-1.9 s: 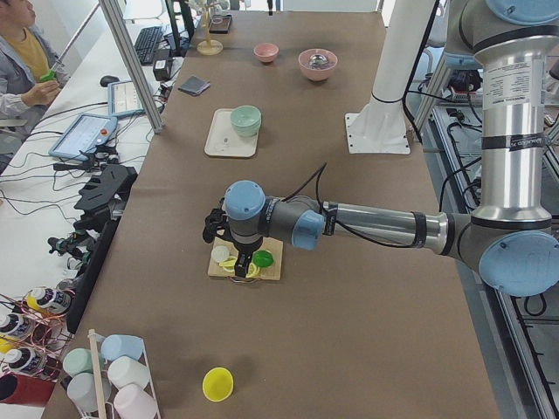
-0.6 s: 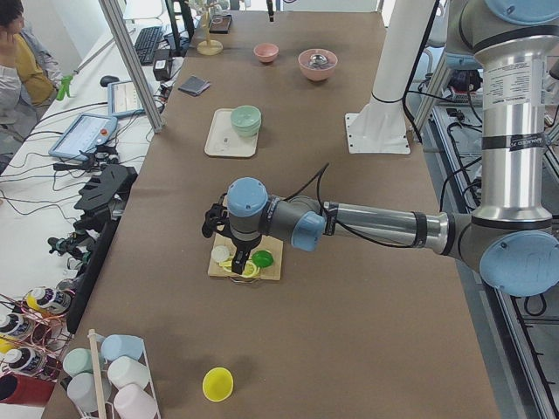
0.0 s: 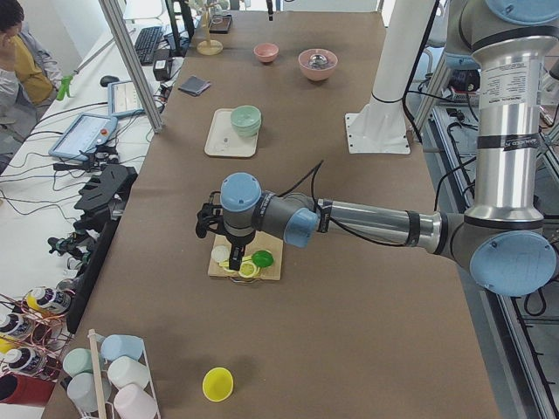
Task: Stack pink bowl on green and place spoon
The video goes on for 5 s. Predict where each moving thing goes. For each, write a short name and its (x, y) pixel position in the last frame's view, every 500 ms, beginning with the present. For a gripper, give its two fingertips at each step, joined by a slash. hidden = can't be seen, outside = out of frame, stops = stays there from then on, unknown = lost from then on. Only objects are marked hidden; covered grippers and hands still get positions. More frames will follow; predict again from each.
small pink bowl: (266, 52) (266, 52) (266, 52) (266, 52) (266, 52) (264, 53) (253, 54) (234, 60) (233, 68) (232, 75) (233, 86)
left gripper: (234, 271)/(235, 268) (236, 266)/(237, 263) (238, 254)/(239, 251) (240, 227)/(241, 224) (242, 218)/(244, 216) (243, 213)/(246, 211) (241, 216)/(245, 213) (243, 227)/(246, 223) stops
right gripper: (270, 21)/(272, 20) (269, 20)/(271, 20) (266, 25)/(268, 24) (260, 42)/(261, 40) (262, 46)/(263, 43) (262, 48)/(263, 45) (254, 48)/(255, 46) (238, 54)/(240, 53) (238, 62)/(240, 60) (238, 69)/(240, 68) (239, 80)/(241, 78)

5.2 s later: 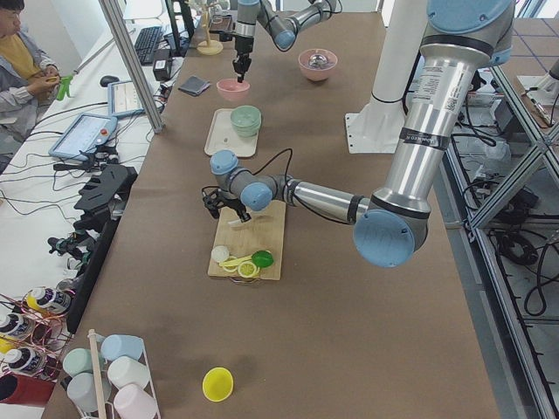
small pink bowl: (233, 89) (239, 100) (244, 110) stops
white spoon: (245, 217) (238, 174) (231, 131) (231, 119) stops
left gripper: (245, 222)/(249, 219) (236, 177)/(240, 175) (228, 133)/(232, 131) (227, 120)/(231, 116) (230, 122)/(234, 117) (238, 170)/(242, 167) (240, 231)/(243, 227) (241, 291)/(243, 288) (236, 316)/(238, 313) (229, 306)/(231, 303) (231, 300)/(233, 298)
right gripper: (239, 83)/(242, 81) (240, 82)/(247, 80) (242, 81)/(251, 80) (242, 66)/(252, 65) (241, 47)/(251, 46) (245, 33)/(252, 31) (255, 24)/(259, 23) (265, 16)/(267, 15) (271, 12)/(273, 11) stops

